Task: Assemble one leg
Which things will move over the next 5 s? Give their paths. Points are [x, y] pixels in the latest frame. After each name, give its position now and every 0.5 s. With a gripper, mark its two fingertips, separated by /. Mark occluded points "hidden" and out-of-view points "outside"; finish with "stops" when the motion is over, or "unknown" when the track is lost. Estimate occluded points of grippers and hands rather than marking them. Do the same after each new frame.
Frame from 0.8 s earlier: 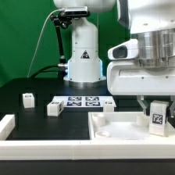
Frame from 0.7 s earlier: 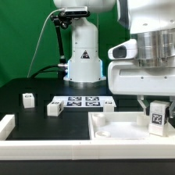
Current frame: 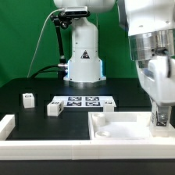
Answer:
white table leg with tags: [160, 120] [161, 120] [159, 120] [159, 120] [159, 120] [159, 120] [159, 120] [158, 120] [158, 120] [157, 120] [154, 119]
white square tabletop: [132, 128] [132, 127] [132, 128] [132, 128] [132, 128] [132, 128] [132, 128] [132, 128] [131, 128] [130, 127] [128, 126]
gripper: [159, 115]/[162, 119] [164, 116]/[160, 120] [165, 115]/[159, 121] [160, 114]/[165, 123] [152, 114]/outside [145, 115]/outside [151, 116]/[169, 117] [151, 116]/[164, 118] [155, 115]/[160, 118] [157, 114]/[154, 118] [155, 114]/[151, 118]

